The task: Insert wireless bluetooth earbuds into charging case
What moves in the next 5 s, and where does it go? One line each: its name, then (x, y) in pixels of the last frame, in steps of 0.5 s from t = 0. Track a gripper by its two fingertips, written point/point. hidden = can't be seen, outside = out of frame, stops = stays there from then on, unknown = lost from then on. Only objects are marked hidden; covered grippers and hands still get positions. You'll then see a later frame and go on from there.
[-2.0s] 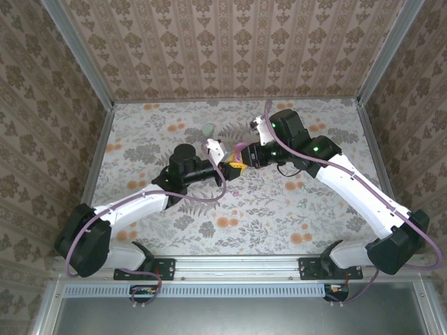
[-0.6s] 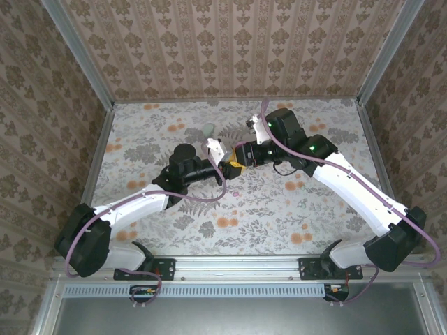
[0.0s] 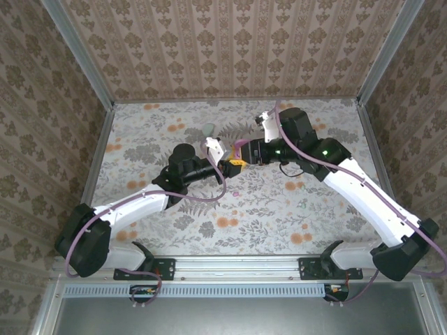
pink charging case: (242, 149) (236, 144) (221, 140) stops
pink earbud: (239, 154) (233, 149) (219, 146) stops
robot's left gripper: (243, 152)/(247, 160) (236, 147)/(241, 154) (221, 143)/(227, 151) stops
robot's right gripper: (239, 151)/(246, 149) (270, 140)/(278, 140) (255, 172)/(263, 174) (236, 184)/(244, 186) (230, 193)/(240, 194) (231, 194)/(241, 194) (237, 194)/(247, 193) (239, 183)/(248, 183) (236, 187)/(242, 188) (235, 189)/(241, 190) (232, 188)/(238, 189)

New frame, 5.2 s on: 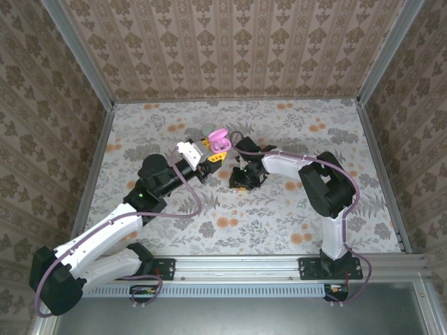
pink charging case: (219, 140) (219, 140) (219, 140) (219, 140) (221, 141) (222, 141) (222, 141) (222, 141) (223, 141) (227, 142) (232, 144)
pink earbud: (217, 146) (217, 146) (217, 146) (217, 146) (218, 146) (219, 147) (219, 147) (219, 147) (221, 147) (225, 148) (230, 149)
robot's left gripper: (219, 143)/(225, 151) (219, 143)/(225, 151) (219, 143)/(225, 151) (219, 143)/(225, 151) (220, 143)/(226, 151) (221, 144)/(227, 152) (221, 144)/(227, 151) (221, 144)/(227, 151) (222, 143)/(228, 151) (225, 144)/(231, 152) (230, 145)/(236, 152)
robot's right gripper: (231, 187)/(237, 188) (229, 187)/(235, 188) (229, 187)/(235, 188) (232, 188)/(237, 188) (255, 191)/(260, 192) (254, 190)/(260, 192) (253, 191)/(259, 193) (253, 191)/(260, 192) (253, 189)/(259, 191) (256, 180)/(261, 181) (263, 153)/(268, 154)

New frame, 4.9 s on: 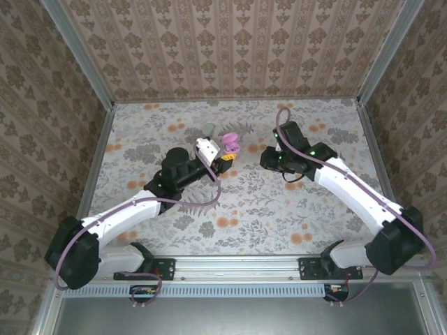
pink charging case: (231, 144) (237, 147) (237, 147) (238, 147) (238, 147) (238, 147) (238, 147) (239, 147) (243, 149) (249, 153) (249, 151)
pink earbud: (229, 149) (235, 152) (235, 152) (236, 151) (236, 151) (236, 151) (235, 151) (236, 151) (240, 153) (247, 156) hidden
robot's left gripper: (230, 146)/(236, 153) (236, 150)/(241, 157) (237, 150)/(242, 157) (238, 150)/(243, 157) (238, 149)/(243, 157) (238, 149)/(243, 156) (238, 149)/(243, 156) (238, 148)/(244, 156) (244, 151)/(248, 159) (249, 154)/(253, 162) (247, 150)/(252, 158)
robot's right gripper: (262, 159)/(268, 161) (256, 146)/(261, 147) (247, 144)/(252, 145) (243, 145)/(248, 145) (241, 145)/(247, 146) (241, 146)/(247, 146) (240, 146)/(247, 146) (248, 144)/(258, 145) (259, 133)/(270, 139) (246, 133)/(255, 140) (246, 139)/(255, 145)

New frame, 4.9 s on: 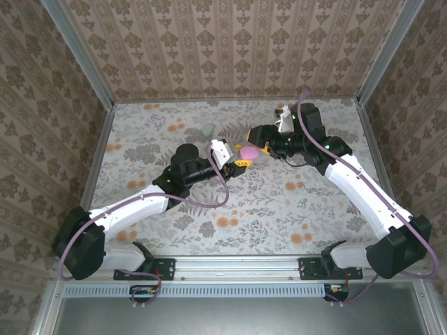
pink charging case: (249, 153) (247, 145) (245, 142) (244, 142) (254, 141) (272, 156) stops
robot's left gripper: (248, 151)/(252, 159) (245, 142)/(249, 149) (245, 140)/(249, 148) (245, 140)/(249, 148) (236, 138)/(248, 153) (218, 138)/(233, 152) (210, 139)/(227, 153) (209, 140)/(227, 153) (210, 141)/(228, 154) (195, 133)/(213, 137) (194, 132)/(208, 132)
robot's right gripper: (246, 137)/(255, 144) (255, 136)/(261, 145) (246, 137)/(248, 145) (243, 139)/(244, 143) (251, 136)/(253, 139) (271, 151)/(274, 156) (266, 151)/(270, 155) (266, 151)/(271, 157) (266, 151)/(275, 159) (273, 143)/(283, 151) (278, 148)/(289, 155)

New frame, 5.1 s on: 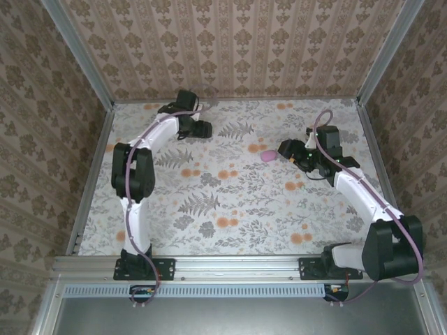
mint green charging case: hidden (208, 130) hidden hidden hidden (235, 151) (236, 155) (238, 160) stops
robot's left gripper: (195, 131)/(210, 132) (201, 126)/(215, 129) (204, 129)/(217, 133) (206, 130)/(216, 133) (215, 137)/(221, 140) (229, 146)/(232, 153) (238, 160)/(239, 168) stops
robot's right gripper: (279, 148)/(289, 155) (276, 149)/(286, 157) (271, 148)/(280, 157) (271, 146)/(279, 155) (272, 146)/(280, 156) (274, 147)/(282, 156) (260, 143)/(267, 151) (244, 152)/(253, 159) (237, 156)/(244, 161) stops

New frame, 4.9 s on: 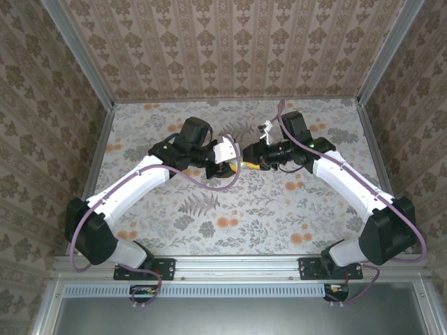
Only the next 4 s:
mint green charging case: (240, 160) (238, 157) (239, 137) (236, 126) (233, 127) stops
robot's left gripper: (238, 159)/(239, 168) (232, 148)/(238, 169) (218, 132)/(227, 151) (222, 126)/(230, 144) (226, 123)/(234, 140) (229, 125)/(234, 137) (230, 126)/(234, 137) stops
robot's right gripper: (238, 159)/(242, 162) (240, 153)/(243, 156) (244, 135)/(244, 139) (241, 124)/(240, 128) (237, 125)/(236, 130) (236, 127)/(235, 131) stops

